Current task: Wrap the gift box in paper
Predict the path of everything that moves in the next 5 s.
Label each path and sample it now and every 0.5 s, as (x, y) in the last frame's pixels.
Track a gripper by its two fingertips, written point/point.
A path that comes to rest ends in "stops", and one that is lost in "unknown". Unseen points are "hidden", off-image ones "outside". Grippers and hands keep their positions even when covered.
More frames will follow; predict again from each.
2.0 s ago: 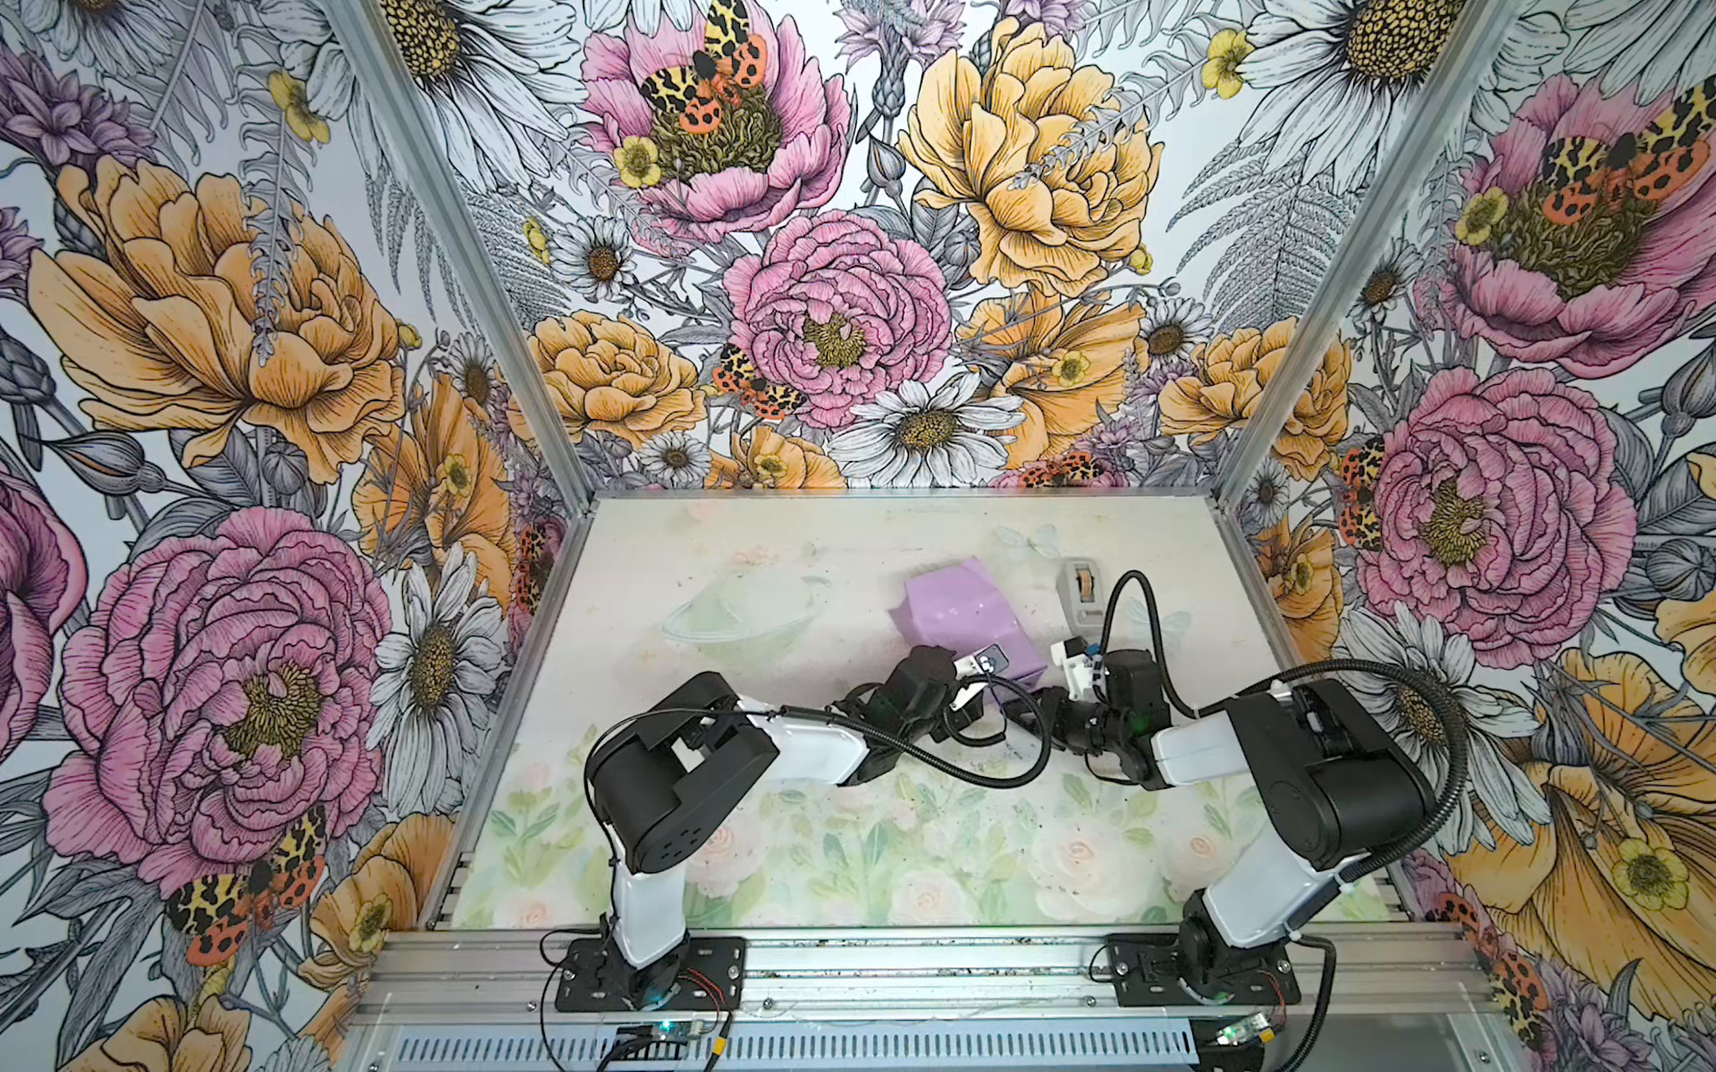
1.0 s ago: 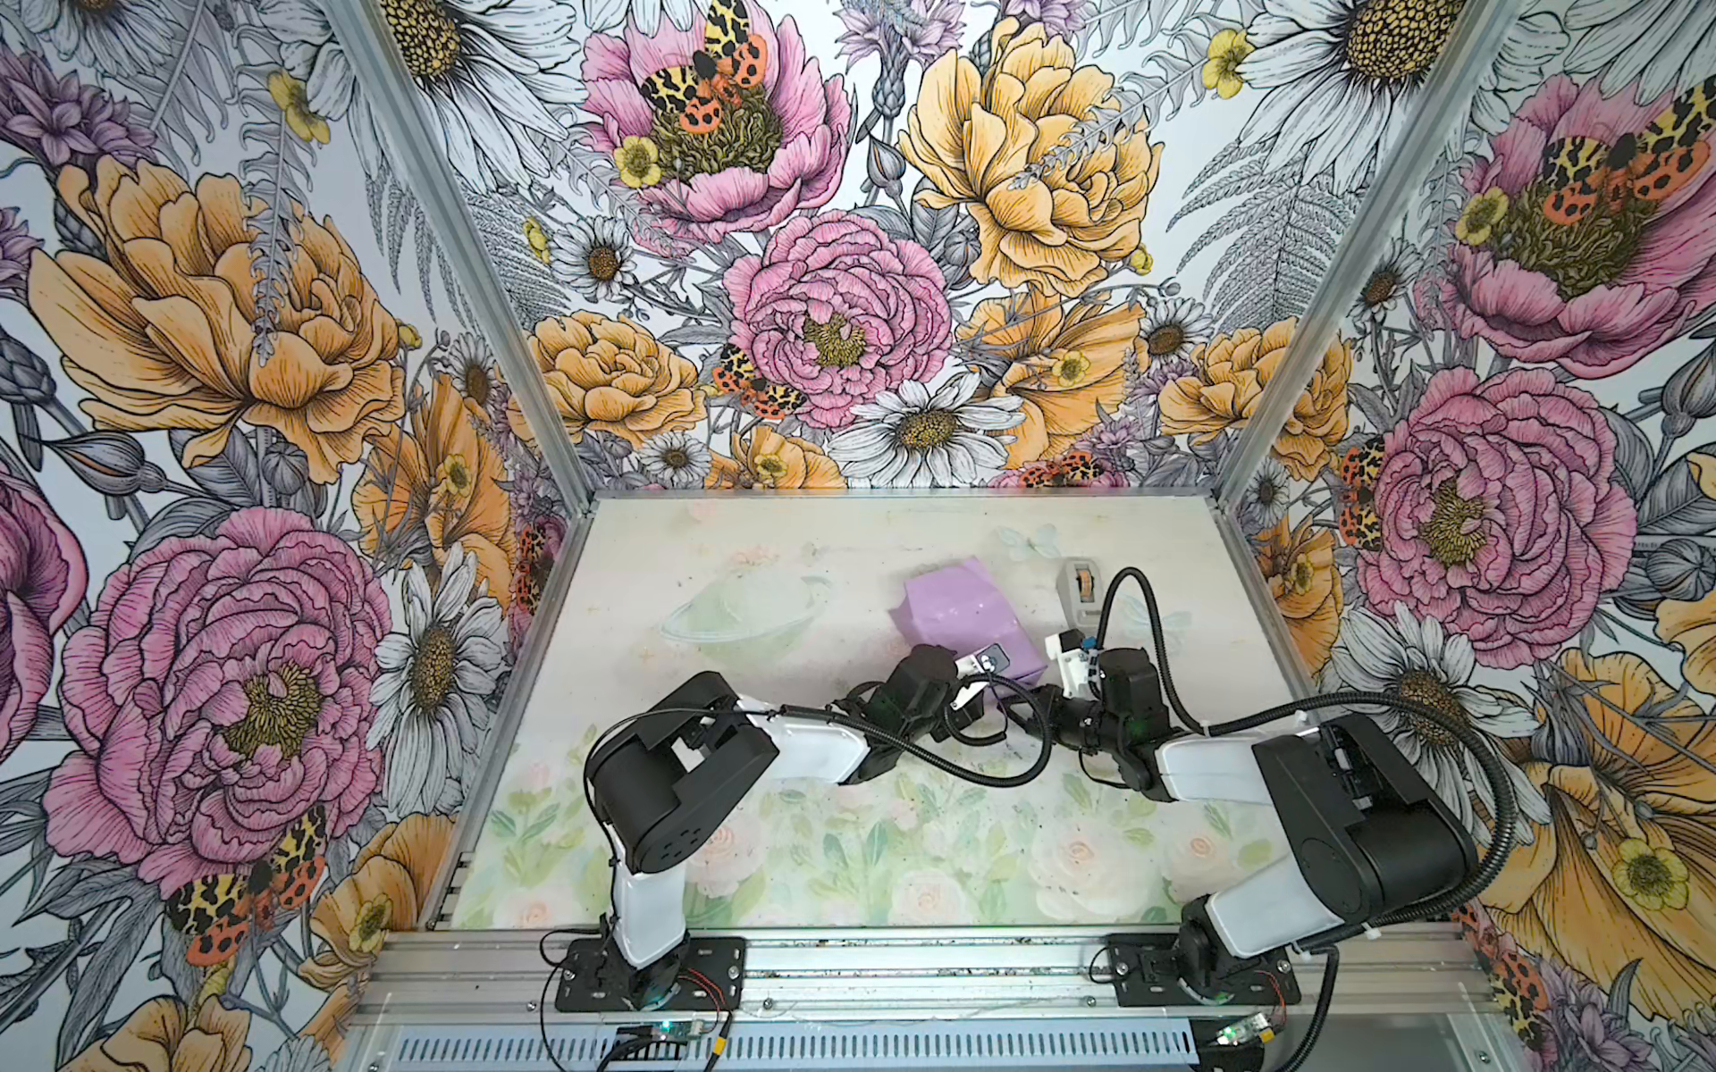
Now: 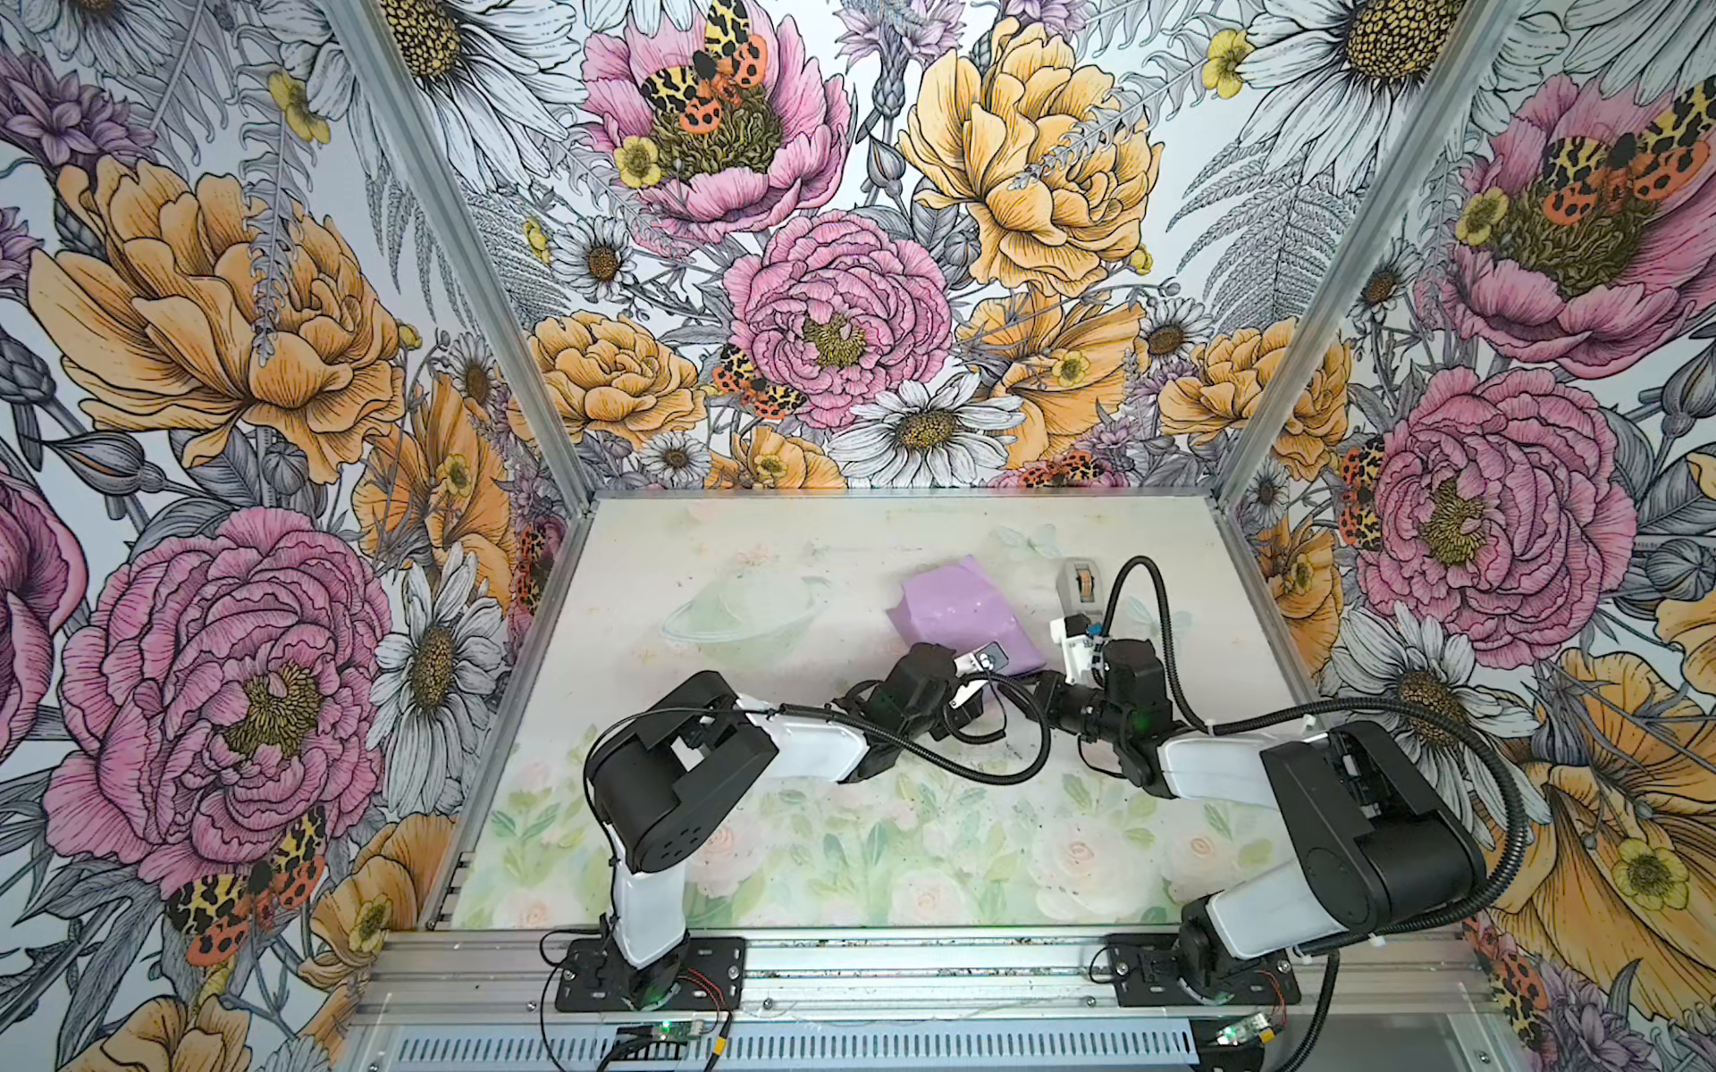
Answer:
robot's left gripper: (955, 656)/(978, 692) (954, 656)/(978, 692) (951, 654)/(981, 701) (915, 617)/(958, 659) (866, 637)/(913, 668) (855, 642)/(903, 672) (854, 641)/(901, 670) (843, 645)/(895, 648) (852, 668)/(900, 662) (868, 658)/(905, 647) (887, 657)/(918, 647)
robot's right gripper: (1001, 683)/(1002, 684) (996, 680)/(996, 681) (1010, 681)/(1014, 682) (1011, 690)/(1014, 690) (999, 671)/(1001, 672) (993, 667)/(994, 667) (999, 668)/(1000, 668) (1020, 600)/(1043, 604) (987, 665)/(1008, 670) (999, 645)/(1025, 656) (979, 646)/(1001, 655)

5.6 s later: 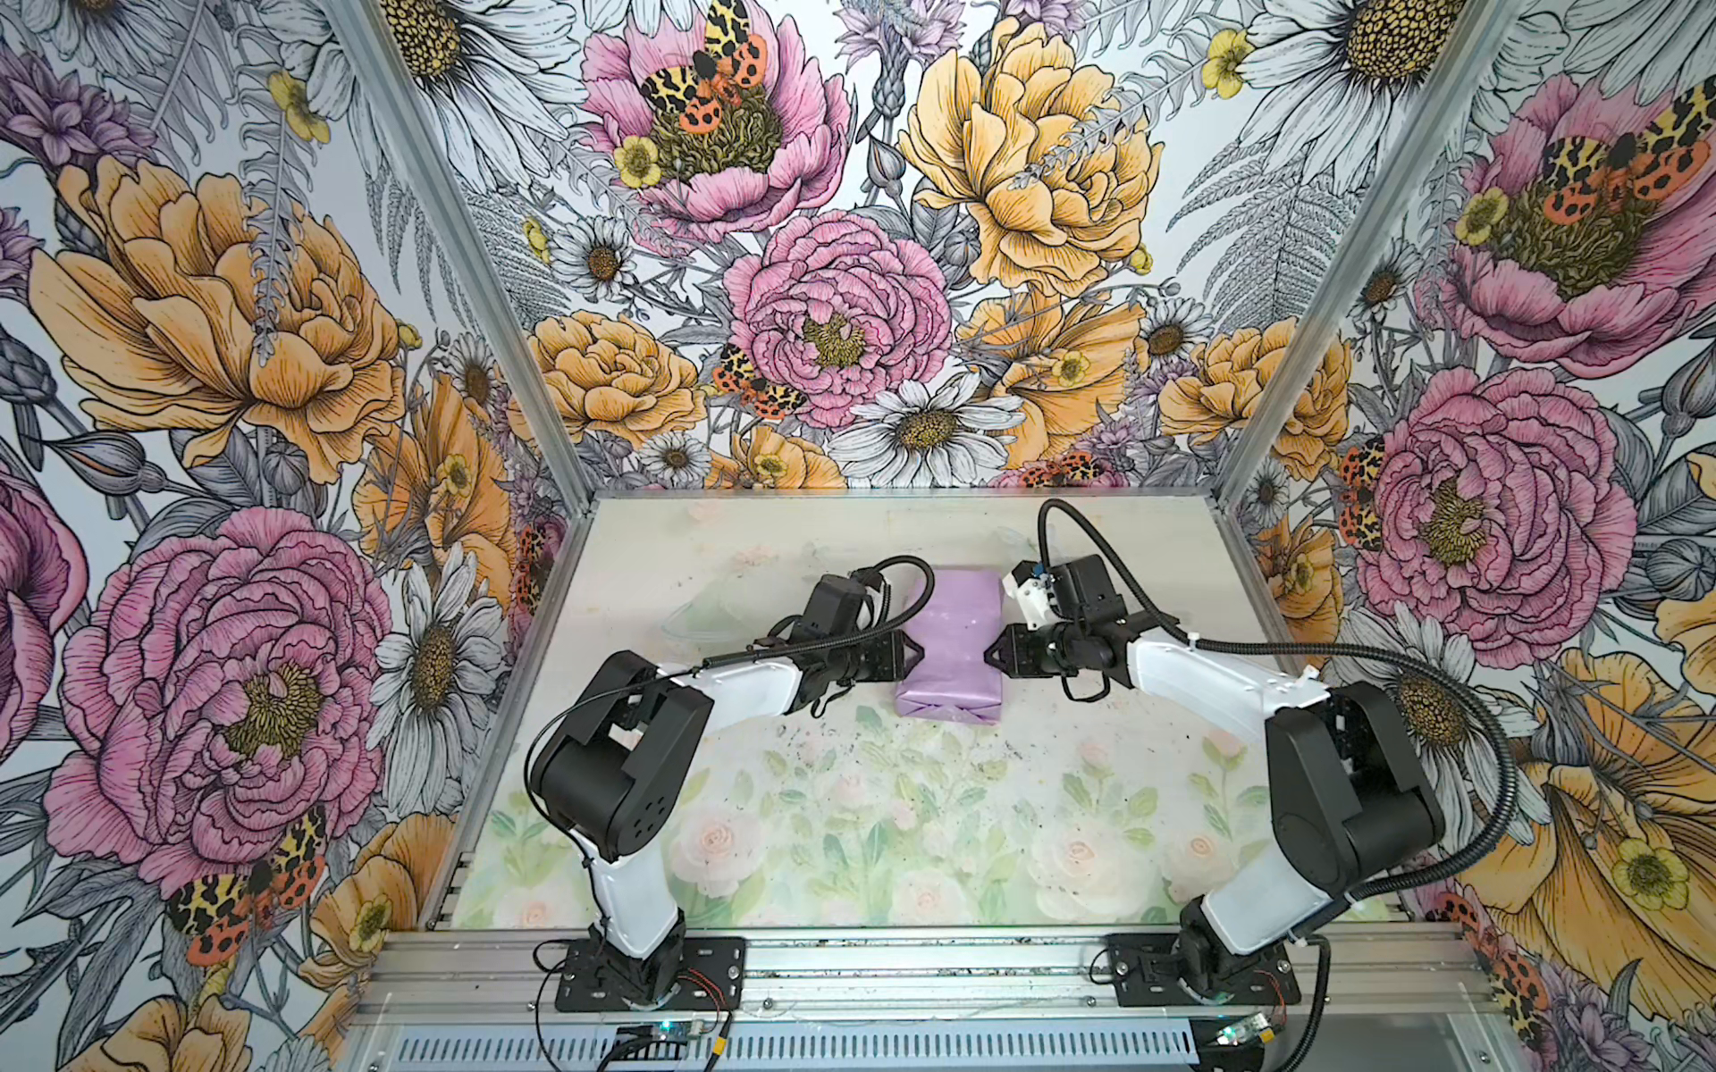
gift box in purple wrapping paper: (952, 643) (958, 658) (963, 680) (963, 706) (968, 715) (966, 709) (965, 703) stops
robot's left gripper: (905, 656)/(925, 655) (908, 679)/(931, 688) (914, 696)/(938, 711) (899, 733)/(930, 754) (876, 730)/(921, 752) (886, 742)/(926, 761) (888, 732)/(923, 744) (877, 728)/(912, 738) (880, 713)/(917, 723) (864, 697)/(898, 699) (851, 659)/(891, 654)
robot's right gripper: (984, 657)/(993, 657) (993, 680)/(1001, 677) (1001, 709)/(1009, 705) (1003, 749)/(1016, 741) (1005, 752)/(1037, 737) (993, 754)/(1024, 737) (985, 756)/(1014, 742) (985, 749)/(1013, 737) (985, 746)/(1015, 731) (1034, 739)/(1063, 739) (1012, 727)/(1040, 737)

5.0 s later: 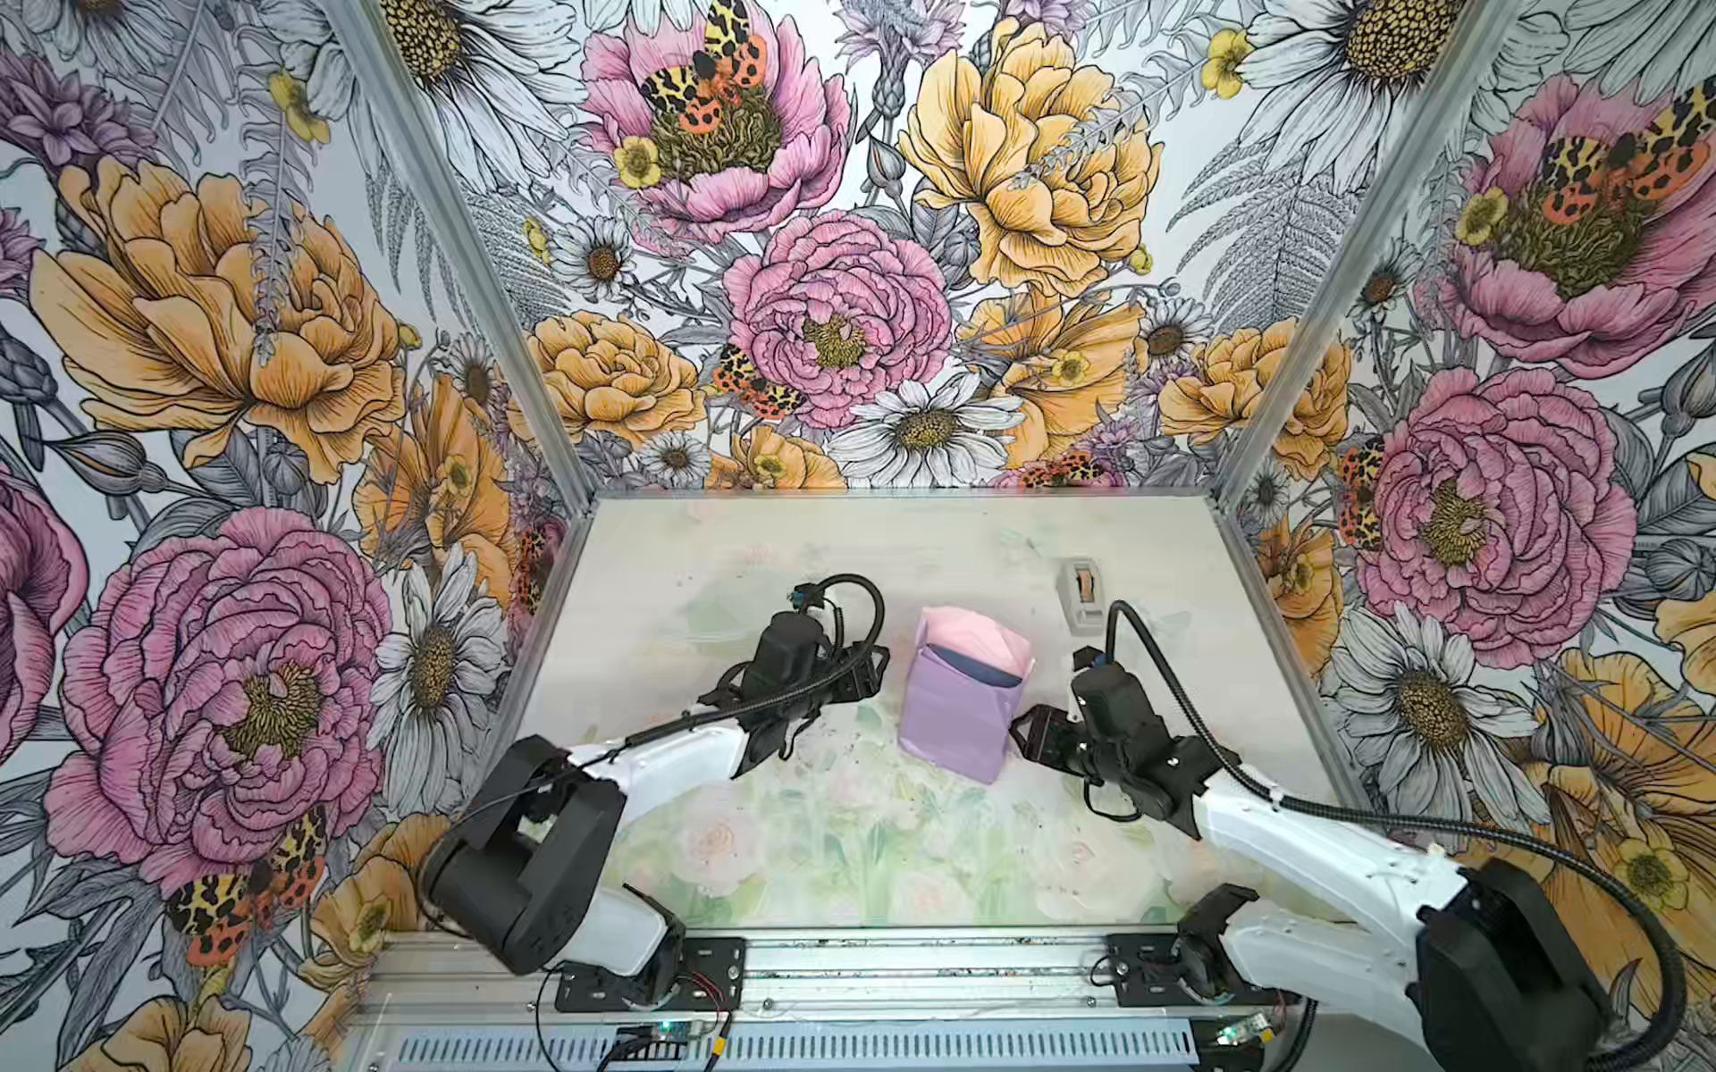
gift box in purple wrapping paper: (965, 694) (964, 693) (959, 688) (955, 683) (955, 683) (955, 683) (955, 682) (956, 675) (954, 666) stops
robot's left gripper: (849, 659)/(888, 655) (885, 671)/(922, 667) (861, 678)/(902, 671) (836, 614)/(885, 607) (902, 617)/(957, 624) (879, 647)/(922, 657) (891, 650)/(902, 652) (911, 649)/(912, 649) (899, 653)/(900, 653) (897, 631)/(898, 631) (871, 588)/(920, 591)
robot's right gripper: (1013, 727)/(1041, 736) (1007, 724)/(1035, 735) (1003, 702)/(1033, 711) (1019, 620)/(1053, 632) (996, 646)/(1033, 651) (1006, 655)/(1036, 658) (1006, 663)/(1018, 664) (1004, 645)/(1004, 645) (1003, 651)/(1003, 651) (1006, 633)/(1007, 633) (1010, 599)/(1042, 598)

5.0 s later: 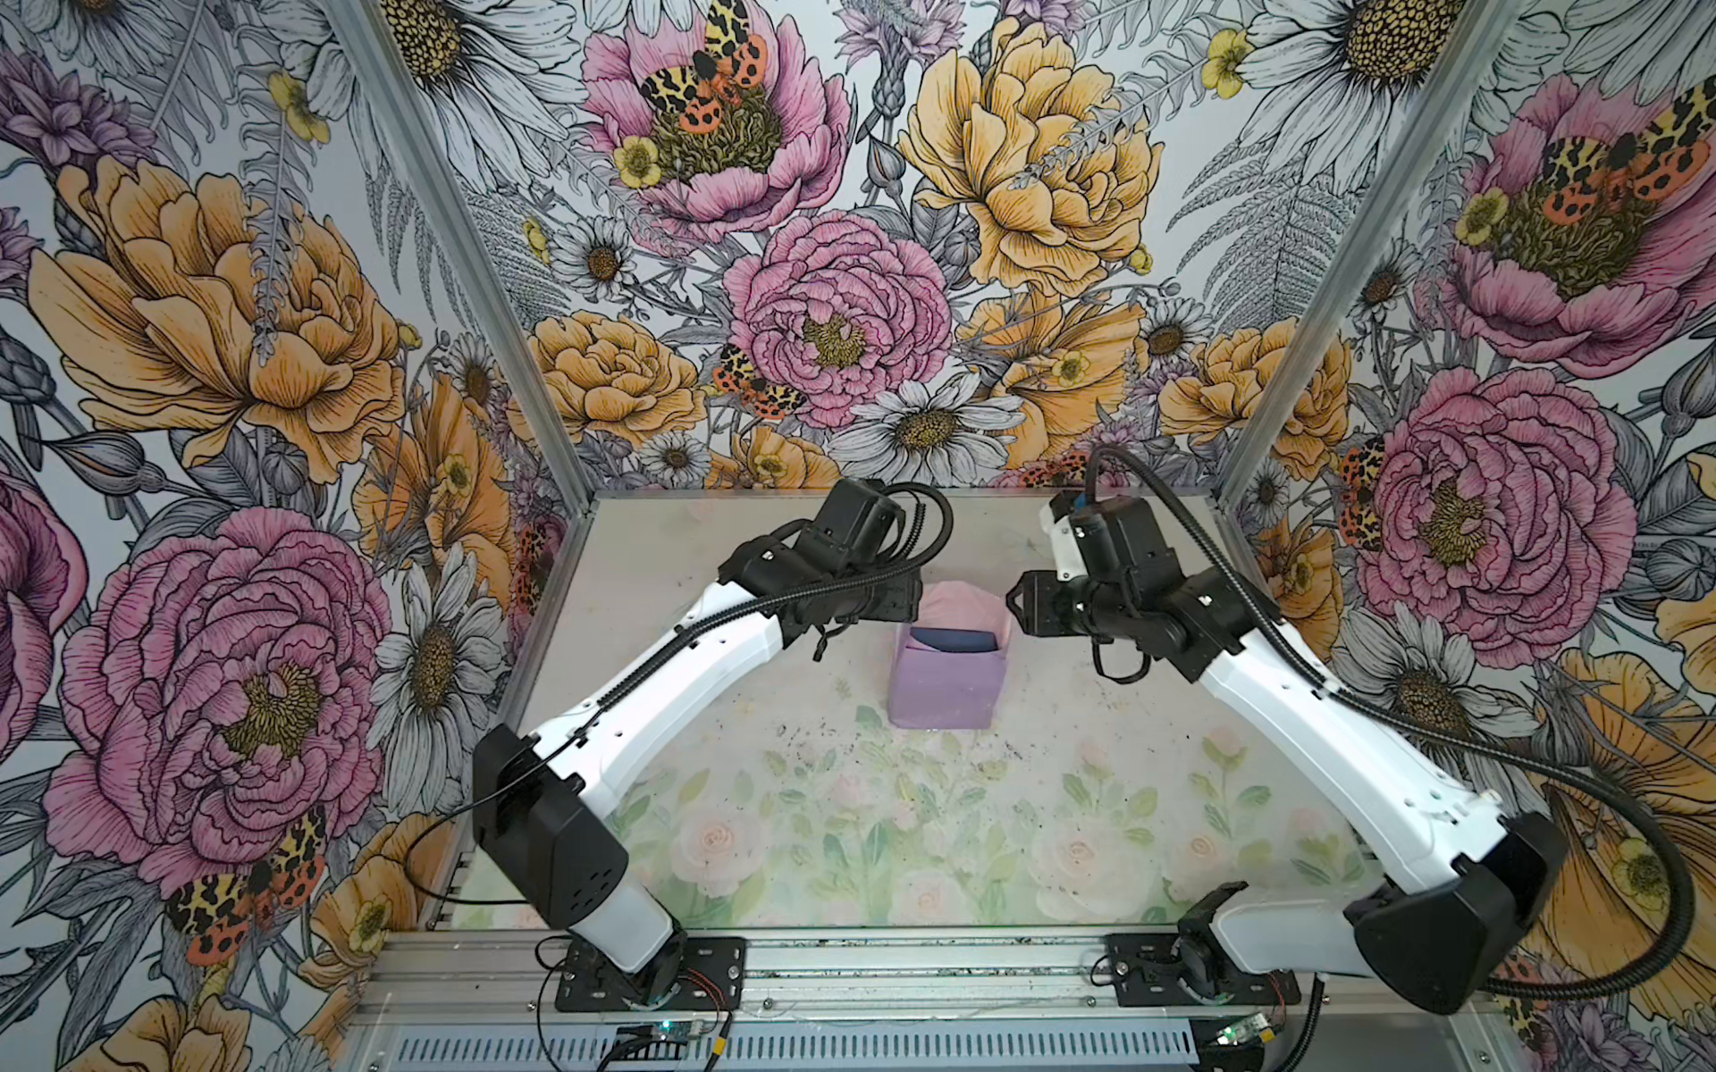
robot's left gripper: (871, 588)/(920, 591) (851, 629)/(904, 648) (874, 630)/(922, 664) (871, 638)/(918, 671) (869, 636)/(916, 666) (870, 641)/(916, 668) (865, 647)/(912, 669) (861, 646)/(910, 664) (877, 650)/(926, 673) (868, 642)/(918, 655) (865, 643)/(915, 652)
robot's right gripper: (1010, 599)/(1041, 598) (1007, 655)/(1041, 639) (1001, 685)/(1039, 643) (983, 678)/(1019, 641) (979, 665)/(1016, 632) stops

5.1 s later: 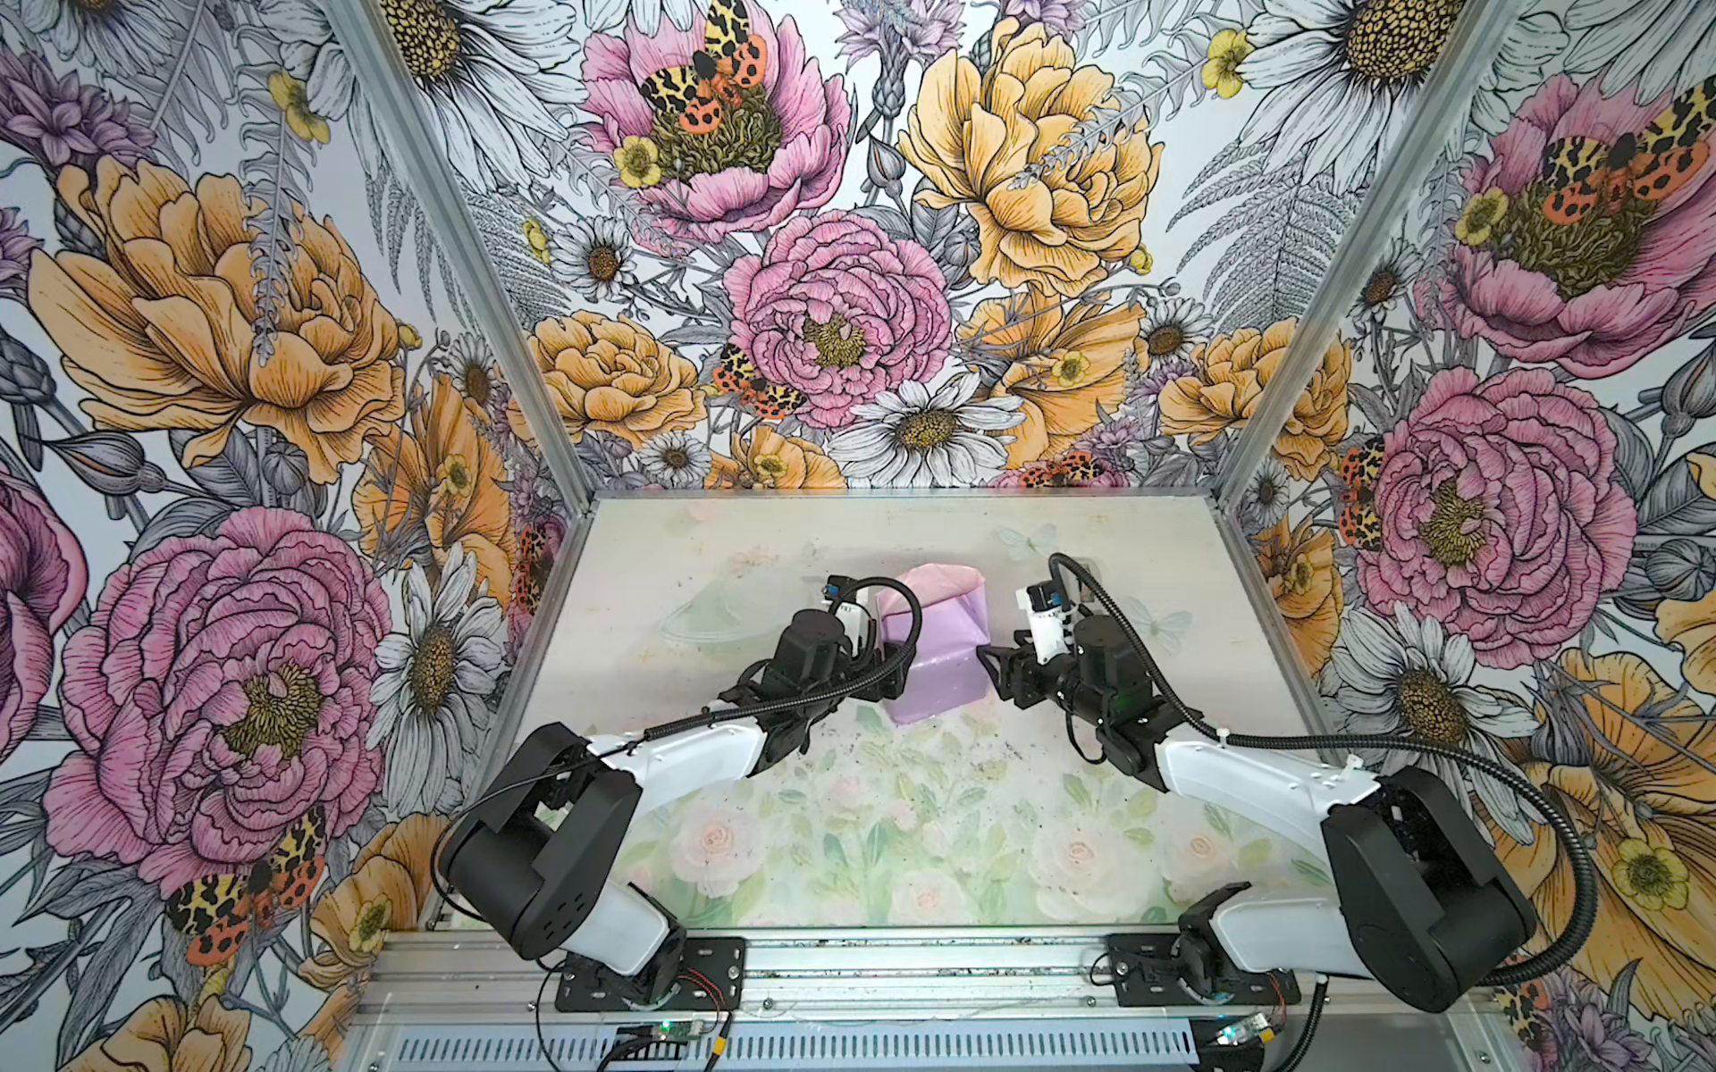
robot's right gripper: (980, 649)/(1015, 636) (967, 644)/(1005, 628) (961, 625)/(994, 614) (979, 626)/(1016, 617) (967, 617)/(993, 609) (968, 611)/(980, 608) (971, 607)/(972, 607) (970, 606)/(972, 605) (962, 601)/(975, 598) (968, 585)/(968, 585) (959, 596)/(974, 593)

